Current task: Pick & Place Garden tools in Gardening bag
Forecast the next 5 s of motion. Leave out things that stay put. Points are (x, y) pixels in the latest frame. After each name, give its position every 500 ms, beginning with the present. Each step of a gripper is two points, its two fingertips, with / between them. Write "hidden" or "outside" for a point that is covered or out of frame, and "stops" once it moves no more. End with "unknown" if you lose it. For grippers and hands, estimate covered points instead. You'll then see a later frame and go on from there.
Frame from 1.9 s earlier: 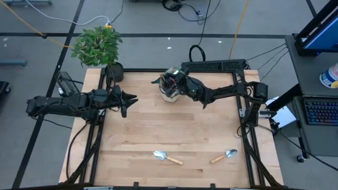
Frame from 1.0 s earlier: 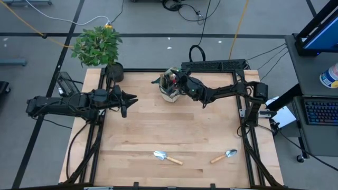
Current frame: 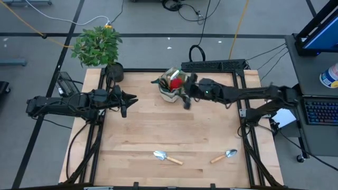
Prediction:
narrow trowel with wooden handle: (224, 156) (224, 156) (224, 156) (224, 156) hidden hidden hidden hidden hidden hidden (186, 80)
robot's right gripper: (175, 92)/(177, 84) (196, 121)/(194, 113) (215, 150)/(210, 143) (224, 163)/(218, 157) (220, 166)/(214, 160) (216, 166)/(211, 160) (210, 162)/(209, 160) (198, 151)/(197, 149) (199, 129)/(198, 127) (184, 100)/(184, 97) (180, 70)/(181, 68)

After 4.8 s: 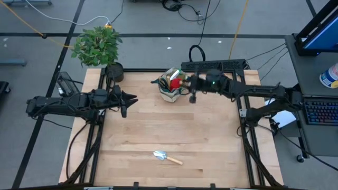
narrow trowel with wooden handle: (189, 84) (182, 73) (175, 61) (172, 67) (171, 75) (169, 80) stops
robot's left gripper: (137, 96)/(138, 99) (137, 96)/(138, 99) (137, 96)/(138, 99) (137, 96)/(138, 99) (137, 96)/(138, 99) (137, 96)/(138, 99) (137, 96)/(138, 99) (138, 98)/(139, 102) (148, 107)/(149, 111) (166, 122)/(167, 127) (179, 145)/(179, 150)
robot's right gripper: (179, 83)/(180, 81) (180, 58)/(181, 56) (177, 52)/(178, 51) (170, 57)/(171, 56) (168, 62)/(169, 60) (167, 64)/(169, 62) (168, 65)/(170, 61) (183, 74)/(183, 73) (204, 82)/(204, 82) (215, 91)/(215, 91) (215, 97)/(215, 97)

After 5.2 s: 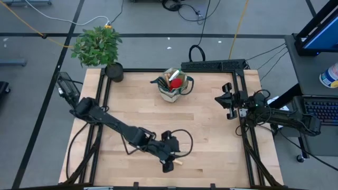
wide trowel with wooden handle: (167, 157) (167, 157) hidden (167, 157) (167, 157) hidden hidden hidden (164, 163) (169, 158) (180, 132)
robot's left gripper: (180, 152)/(181, 157) (180, 157)/(181, 161) (178, 156)/(178, 161) (175, 161)/(174, 166) (175, 162)/(175, 166) (175, 159)/(175, 164) (177, 160)/(176, 165) (176, 160)/(175, 165) (176, 159)/(176, 163) (182, 156)/(182, 159) (195, 126)/(196, 129)
robot's right gripper: (215, 100)/(215, 100) (208, 104)/(208, 104) (206, 105)/(206, 105) (206, 106)/(206, 106) (213, 106)/(213, 106) (216, 106)/(216, 106) stops

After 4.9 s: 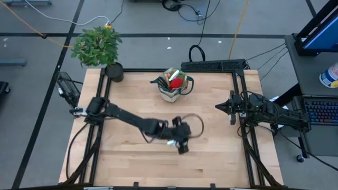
wide trowel with wooden handle: (179, 141) (185, 95) (189, 71) (188, 69) (187, 71) (187, 71) (191, 73) (200, 91) (195, 93) stops
robot's left gripper: (192, 135)/(193, 138) (199, 90)/(200, 92) (197, 64)/(198, 67) (196, 65)/(197, 67) (195, 65)/(196, 67) (194, 66)/(195, 68) (193, 66)/(196, 69) (195, 68)/(197, 71) (199, 80)/(199, 82) (199, 82)/(204, 90) (189, 88)/(198, 96)
robot's right gripper: (216, 106)/(216, 106) (216, 106)/(216, 106) (216, 106)/(216, 106) (216, 106)/(216, 106) (216, 106)/(216, 106) (216, 106)/(216, 106) (216, 106)/(216, 106) (216, 106)/(216, 106) (216, 105)/(216, 105) (217, 103)/(217, 103) (218, 96)/(218, 96)

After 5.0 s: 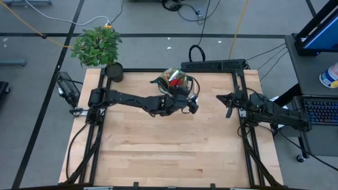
wide trowel with wooden handle: (195, 93) (195, 93) (195, 93) (195, 93) (195, 93) (195, 93) (197, 93) (200, 93) (205, 89) (208, 83) (194, 73)
robot's left gripper: (189, 88)/(198, 96) (179, 95)/(187, 105) (163, 93)/(171, 103) (154, 96)/(159, 106) stops
robot's right gripper: (218, 96)/(218, 96) (208, 96)/(208, 96) (201, 88)/(202, 87) (196, 86)/(200, 84) (195, 86)/(199, 84) (194, 83)/(198, 82) (192, 84)/(197, 83) (194, 85)/(197, 84) (199, 86)/(200, 85) (201, 65)/(203, 65) (192, 49)/(193, 48)

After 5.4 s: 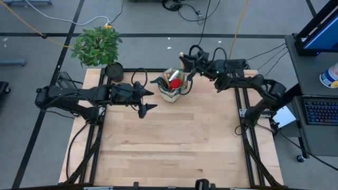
wide trowel with wooden handle: (183, 64) (182, 69) (182, 74) (181, 78) stops
robot's left gripper: (155, 94)/(158, 105) (153, 96)/(155, 107) (147, 99)/(149, 109) (144, 99)/(145, 109) (144, 99)/(145, 110) (141, 100)/(141, 112) (134, 104)/(132, 116) (131, 106)/(130, 117) (131, 107)/(130, 118) (132, 109)/(131, 119) (132, 110)/(130, 120)
robot's right gripper: (181, 55)/(182, 54) (176, 61)/(177, 59) (177, 62)/(178, 61) (176, 64)/(178, 61) (181, 63)/(182, 59) (195, 74)/(195, 72) (211, 77)/(211, 77) (218, 83)/(218, 83) (217, 88)/(217, 88) (217, 85)/(217, 85) (215, 89)/(215, 89)

